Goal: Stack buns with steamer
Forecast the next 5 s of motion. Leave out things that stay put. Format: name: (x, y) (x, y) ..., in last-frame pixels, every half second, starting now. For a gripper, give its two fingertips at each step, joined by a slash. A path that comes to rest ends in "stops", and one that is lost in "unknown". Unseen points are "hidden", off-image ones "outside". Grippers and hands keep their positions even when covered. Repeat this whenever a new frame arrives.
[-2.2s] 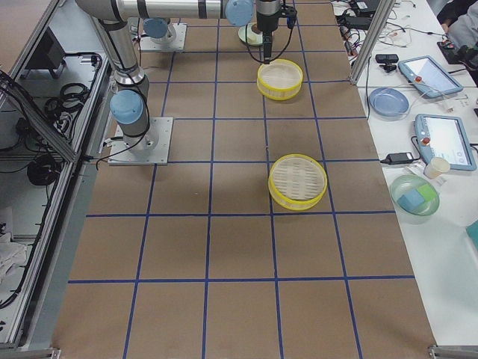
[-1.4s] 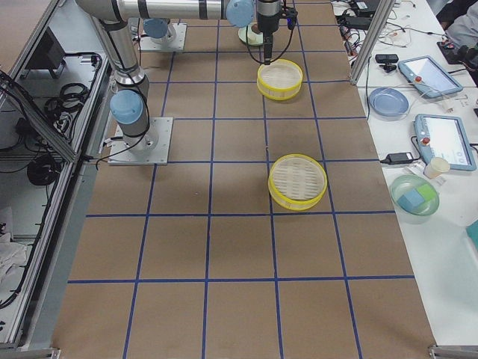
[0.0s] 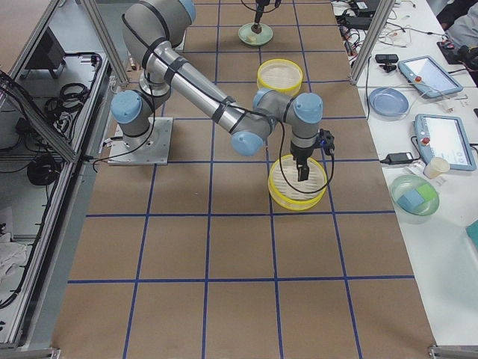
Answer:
yellow steamer tray: (297, 182) (296, 182) (295, 183) (294, 183) (294, 182) (294, 182) (294, 176) (296, 143) (297, 109) (291, 86) (285, 63)
white bun: (253, 36) (253, 36) (253, 36) (257, 35) (273, 33) (289, 30) (288, 54) hidden hidden hidden hidden
robot's left gripper: (258, 24)/(255, 31) (255, 32)/(253, 37) (253, 36)/(251, 39) (254, 36)/(254, 37) (268, 23)/(268, 24) (287, 26)/(288, 26) (289, 49)/(289, 50) (284, 61)/(284, 61) (281, 53)/(290, 56) (284, 26)/(293, 29) (273, 9)/(274, 17)
robot's right gripper: (297, 165)/(302, 185) (298, 191)/(304, 211) (299, 198)/(303, 212) (301, 205)/(302, 207) (302, 204)/(302, 206) (302, 203)/(302, 205) (301, 201)/(302, 203) (301, 168)/(301, 170) (300, 126)/(301, 127) (290, 89)/(290, 90) (280, 75)/(279, 76)

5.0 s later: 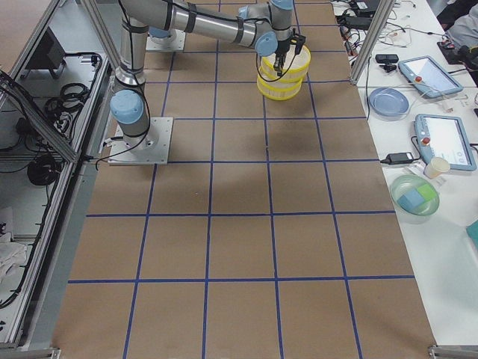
robot's left gripper: (273, 9)/(274, 17) (263, 19)/(260, 26) (260, 25)/(255, 31) (258, 30)/(257, 32) (263, 25)/(263, 25) (272, 15)/(271, 16) (272, 12)/(272, 13) (273, 11)/(273, 12) (275, 7)/(275, 7) (280, 11)/(280, 12) (288, 23)/(288, 23)
robot's right gripper: (280, 75)/(279, 76) (279, 78)/(279, 79) (276, 81)/(276, 82) (274, 82)/(274, 83) (275, 82)/(275, 83) (276, 81)/(275, 82) (276, 82)/(275, 83) (275, 82)/(275, 84) (276, 81)/(273, 86) (281, 70)/(276, 81) (276, 53)/(273, 67)

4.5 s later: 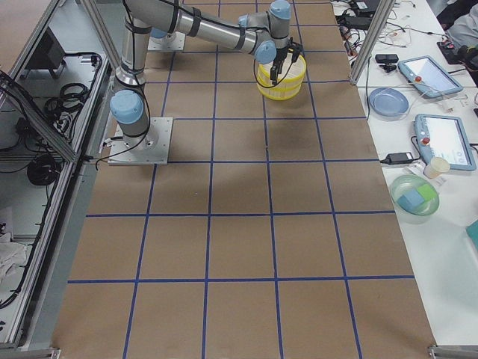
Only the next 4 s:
brown bun: hidden hidden hidden (284, 47) (286, 48) (287, 52) (287, 56) stops
robot's left gripper: (280, 10)/(280, 11) (287, 21)/(288, 22) (287, 36)/(288, 36) (284, 47)/(285, 47) (280, 47)/(288, 48) (279, 44)/(290, 46) (281, 26)/(289, 31) outside/(280, 0) outside
robot's right gripper: (280, 72)/(276, 82) (278, 54)/(275, 67) (259, 46)/(258, 60) stops

